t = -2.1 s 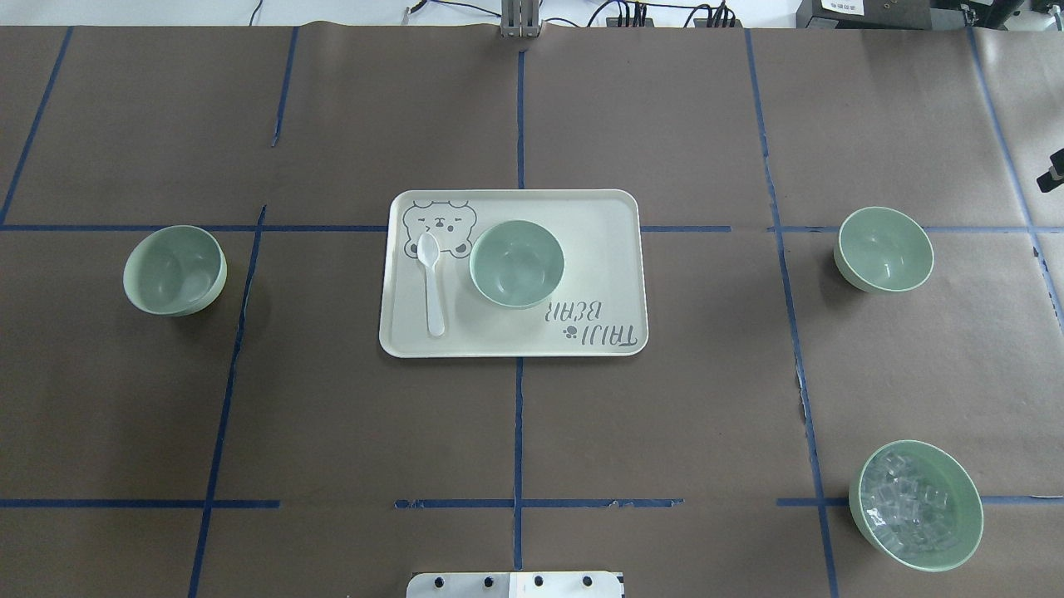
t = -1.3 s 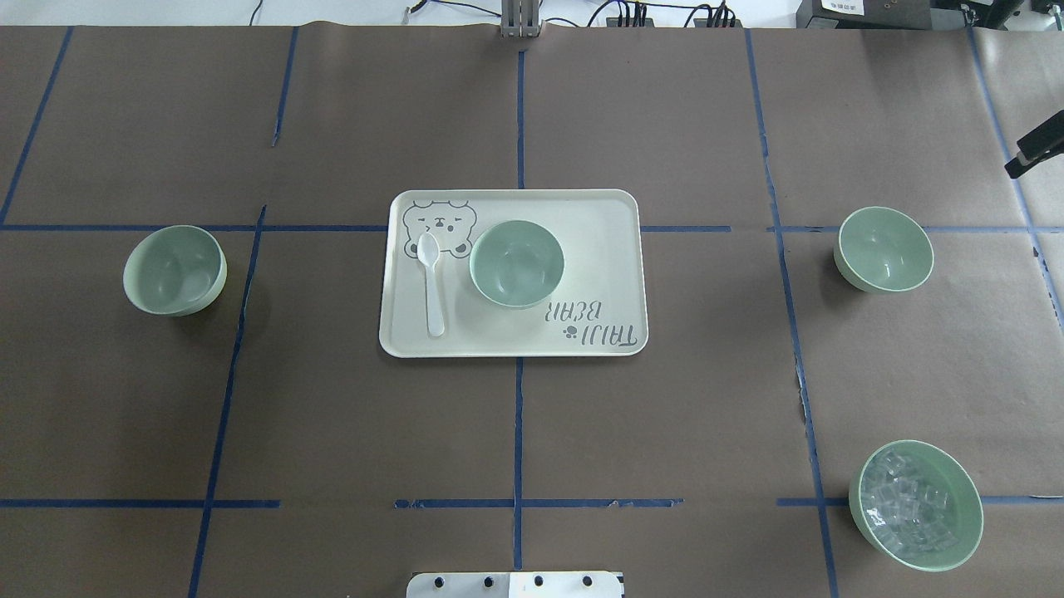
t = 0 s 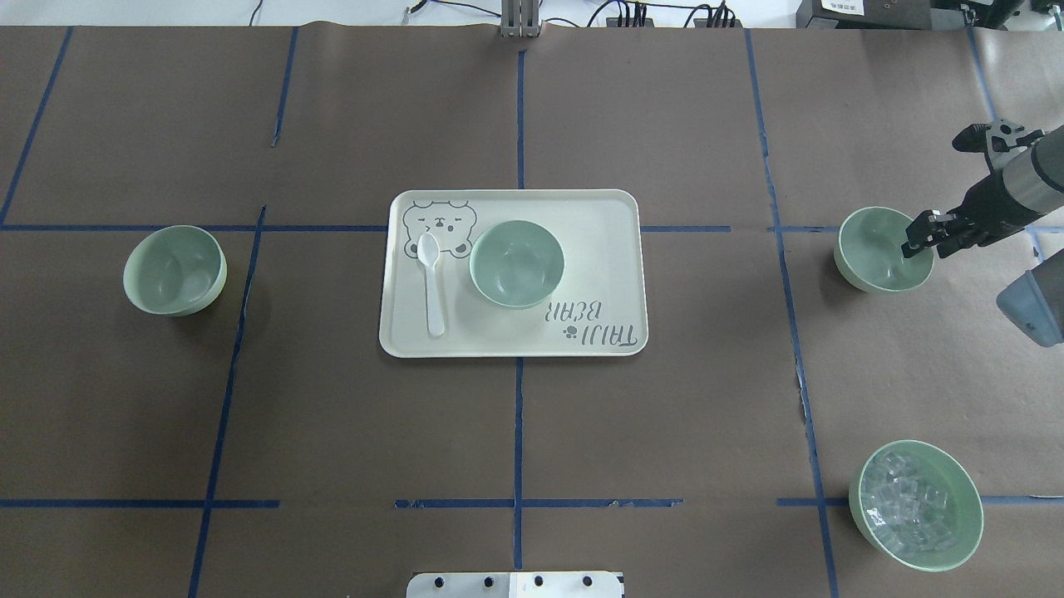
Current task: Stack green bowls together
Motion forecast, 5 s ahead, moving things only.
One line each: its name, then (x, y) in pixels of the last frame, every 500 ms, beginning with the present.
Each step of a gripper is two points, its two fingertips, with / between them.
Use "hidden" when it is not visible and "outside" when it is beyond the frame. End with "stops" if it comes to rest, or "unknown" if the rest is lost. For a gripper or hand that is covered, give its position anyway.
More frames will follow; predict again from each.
green bowl: (883, 249) (872, 243) (734, 213) (600, 226) (515, 245) (509, 248) (508, 253) stops
robot's left gripper: outside outside outside outside outside outside outside outside (43, 243)/(105, 245) (93, 260)/(148, 262) (117, 268)/(152, 271)
robot's right gripper: (902, 252)/(942, 251) (905, 250)/(908, 250) (783, 218)/(786, 218) (601, 248)/(604, 249) (556, 266)/(559, 267) (552, 265)/(555, 267) (538, 268)/(556, 275) (557, 207)/(614, 236) (675, 175)/(730, 205) (697, 182)/(753, 210) (699, 184)/(755, 211)

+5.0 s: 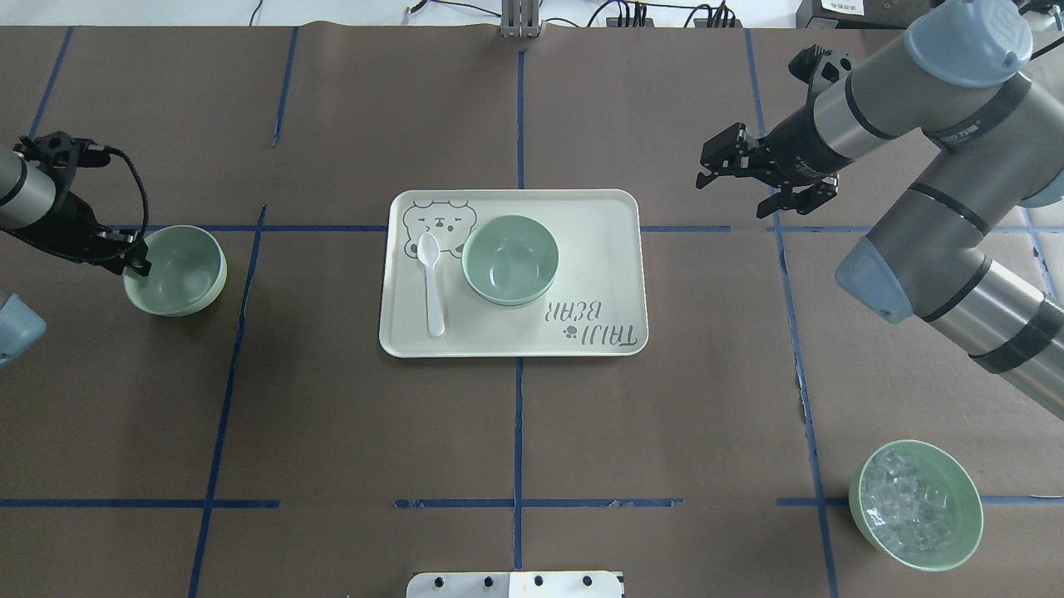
green bowl: (175, 271) (208, 256) (345, 197) (480, 230) (504, 241) (507, 243) (509, 252) stops
robot's left gripper: (120, 269)/(151, 271) (153, 263)/(156, 263) (302, 212)/(305, 211) (438, 247)/(441, 246) (460, 257)/(463, 256) (460, 256)/(463, 255) (449, 252)/(483, 246) (368, 210)/(429, 199) (149, 175)/(210, 189) outside outside
robot's right gripper: (700, 184)/(755, 211) (713, 180)/(768, 207) (776, 171)/(831, 193) (796, 170)/(852, 189) (796, 170)/(852, 190) (795, 171)/(850, 190) (795, 172)/(850, 192) (833, 157)/(887, 177) (971, 149)/(1029, 152) outside outside

